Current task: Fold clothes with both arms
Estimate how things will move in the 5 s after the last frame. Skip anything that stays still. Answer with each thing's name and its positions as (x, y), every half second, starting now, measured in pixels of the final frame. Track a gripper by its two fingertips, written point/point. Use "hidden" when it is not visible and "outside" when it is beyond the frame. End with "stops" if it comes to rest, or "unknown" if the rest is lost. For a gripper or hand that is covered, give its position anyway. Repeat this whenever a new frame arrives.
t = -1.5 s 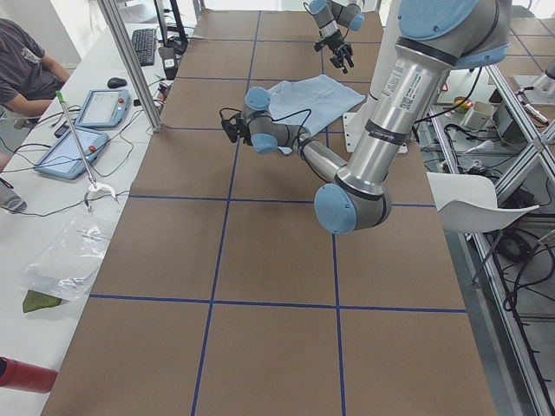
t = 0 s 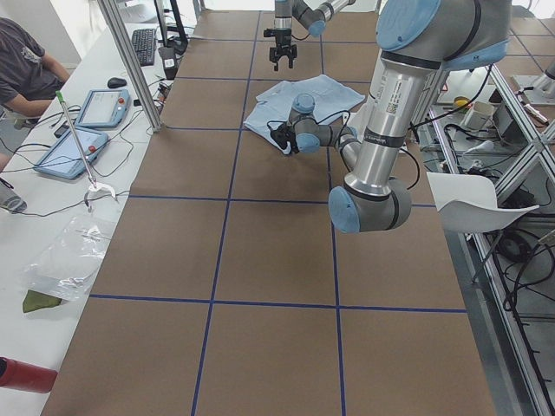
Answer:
light blue shirt: (302, 111) (299, 112) (296, 113) (283, 121) (270, 129) (262, 134) stops
robot's left gripper: (291, 153)/(283, 145) (289, 152)/(286, 149) (269, 152)/(269, 152) (217, 151)/(217, 151) (195, 156)/(193, 152) (205, 161)/(200, 149) (214, 157)/(209, 145) (216, 157)/(211, 145) stops
robot's right gripper: (277, 72)/(290, 69) (277, 71)/(290, 69) (276, 71)/(290, 69) (274, 71)/(288, 69) (273, 75)/(286, 73) (280, 90)/(293, 88) (293, 106)/(308, 104) (300, 115)/(315, 111) (304, 118)/(317, 113) stops

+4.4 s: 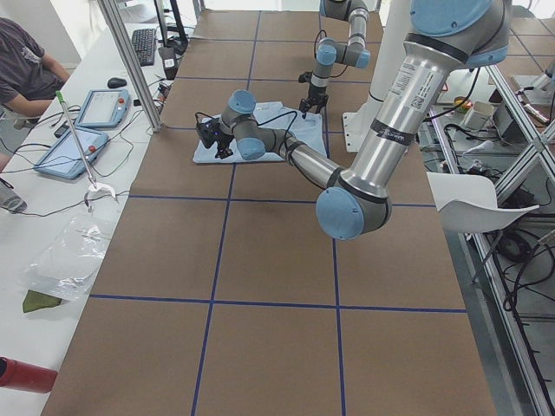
robot's left gripper: (217, 157)/(211, 145) (219, 158)/(213, 146) (219, 157)/(213, 146) (220, 157)/(214, 145) (220, 157)/(214, 145) (228, 154)/(222, 142) (273, 144)/(266, 134) (310, 153)/(302, 145) (326, 160)/(317, 152) (328, 160)/(321, 153) (321, 153)/(321, 153)

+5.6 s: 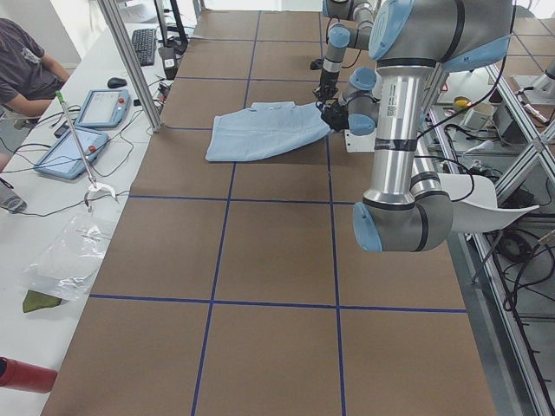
light blue shirt: (265, 132) (263, 133) (260, 135) (256, 135) (252, 134) (248, 133) stops
robot's left gripper: (331, 128)/(331, 127) (329, 113)/(329, 113) (289, 119)/(289, 119) (251, 128)/(251, 128) (225, 141)/(225, 140) (213, 152)/(212, 151) (206, 162)/(200, 147) (208, 169)/(205, 149) (200, 210)/(209, 188) (189, 249)/(207, 227) (200, 257)/(216, 232)
robot's right gripper: (321, 108)/(321, 108) (312, 94)/(312, 94) (280, 89)/(280, 89) (253, 94)/(254, 94) (236, 104)/(237, 104) (225, 112)/(226, 112) (205, 100)/(216, 99) (208, 77)/(220, 72) (226, 42)/(232, 34) (248, 16)/(250, 7) (259, 12)/(260, 4)

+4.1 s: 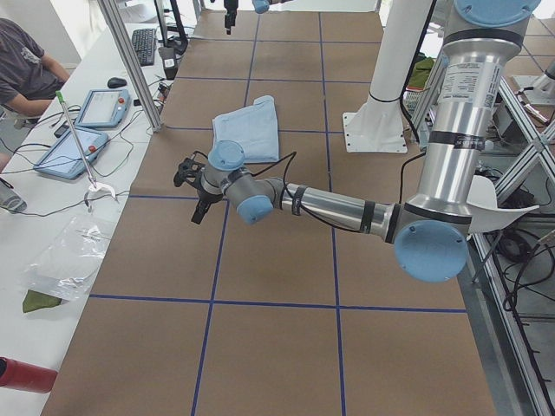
robot's left gripper: (197, 219)/(209, 197) (190, 253)/(207, 230) (203, 258)/(218, 233) (208, 262)/(223, 236) (209, 261)/(223, 236) (213, 260)/(227, 234) (226, 265)/(239, 239) (227, 265)/(240, 239) (226, 264)/(240, 237) (225, 260)/(239, 234) (225, 257)/(239, 231)
robot's right gripper: (230, 35)/(234, 28) (252, 14)/(253, 5) (260, 12)/(261, 4) (265, 14)/(266, 6) stops

